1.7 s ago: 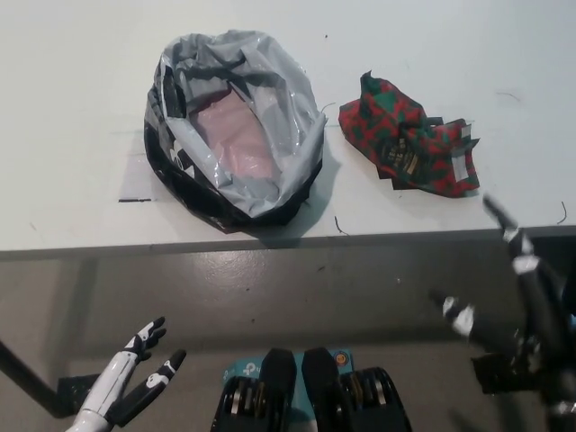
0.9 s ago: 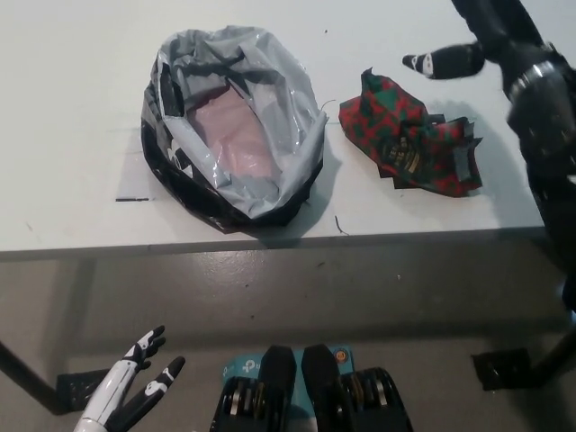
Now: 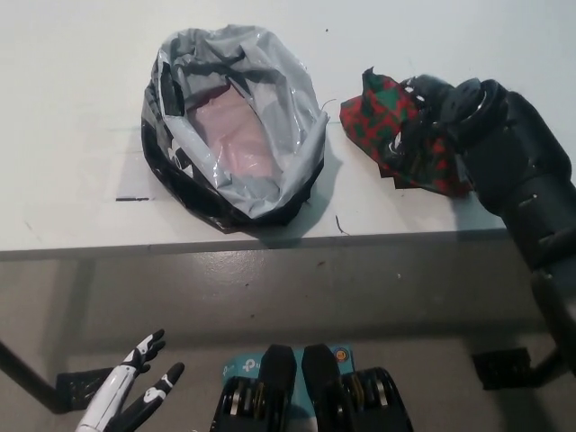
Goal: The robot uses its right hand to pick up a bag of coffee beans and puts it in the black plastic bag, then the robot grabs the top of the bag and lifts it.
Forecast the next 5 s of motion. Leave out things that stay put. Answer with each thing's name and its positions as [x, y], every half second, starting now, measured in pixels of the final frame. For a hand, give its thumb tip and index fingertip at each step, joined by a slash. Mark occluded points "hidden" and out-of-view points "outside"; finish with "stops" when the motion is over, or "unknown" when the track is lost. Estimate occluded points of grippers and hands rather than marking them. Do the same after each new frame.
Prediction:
red and green coffee bean bag: [409, 138] [409, 138] [407, 127] [423, 117] [400, 62] hidden hidden [214, 68] [219, 77] [220, 90] [219, 99]
left robot hand: [182, 365]/[163, 331] [177, 361]/[158, 329] [177, 359]/[158, 325] [177, 354]/[159, 322] [177, 351]/[160, 319] [180, 350]/[162, 318] [181, 351]/[163, 317] [181, 351]/[162, 317] [182, 351]/[163, 317] [182, 348]/[164, 313] [183, 342]/[165, 307]
right robot hand: [392, 153]/[401, 85] [395, 157]/[405, 91] [390, 138]/[418, 89] [416, 115]/[455, 84] [400, 49]/[441, 36] outside outside [203, 51]/[245, 3] [210, 60]/[246, 9] [210, 76]/[242, 21] [214, 90]/[235, 25]

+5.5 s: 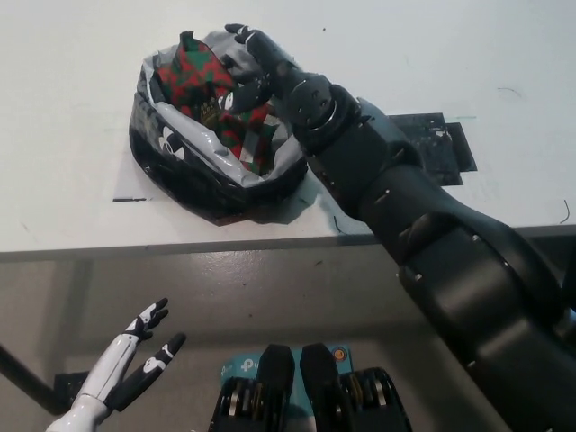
black plastic bag with grey lining: [224, 128] [224, 128] [224, 128] [224, 128] [224, 128] [224, 127] [222, 124] [215, 115] [204, 103] [203, 86] [207, 67]
left robot hand: [184, 335]/[167, 300] [185, 335]/[168, 300] [185, 336]/[169, 301] [186, 336]/[169, 301] [186, 335]/[169, 301] [186, 334]/[170, 299] [188, 328]/[172, 293] [190, 321]/[174, 287] [192, 319]/[177, 285] [195, 323]/[180, 290] [198, 339]/[181, 304]
right robot hand: [220, 103]/[227, 27] [251, 63]/[276, 2] [270, 55]/[307, 1] [276, 99]/[309, 21] [279, 129]/[309, 59] [287, 122]/[311, 76] [294, 91]/[308, 76] [274, 45]/[288, 39] [249, 0]/[262, 0] outside outside

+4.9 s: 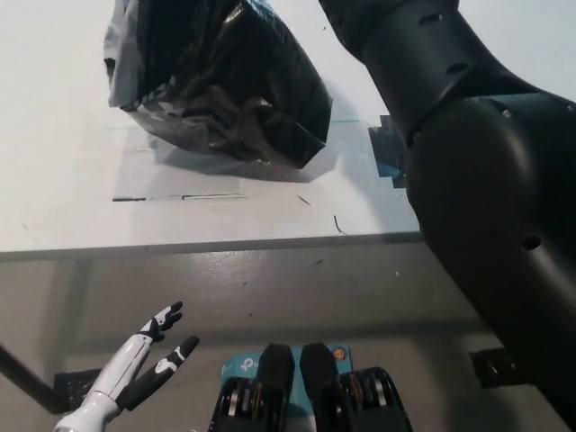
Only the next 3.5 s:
black plastic bag with grey lining: [212, 65] [196, 79] [202, 101] [196, 110] [196, 102] stops
left robot hand: [197, 338]/[181, 303] [199, 341]/[183, 305] [199, 340]/[184, 305] [199, 340]/[184, 305] [201, 345]/[184, 309] [199, 346]/[184, 311] [196, 326]/[184, 297] [199, 324]/[184, 293]
right robot hand: outside outside [243, 28]/[262, 22] [269, 85]/[296, 65] outside outside [437, 26]/[464, 0] [481, 221]/[497, 159]

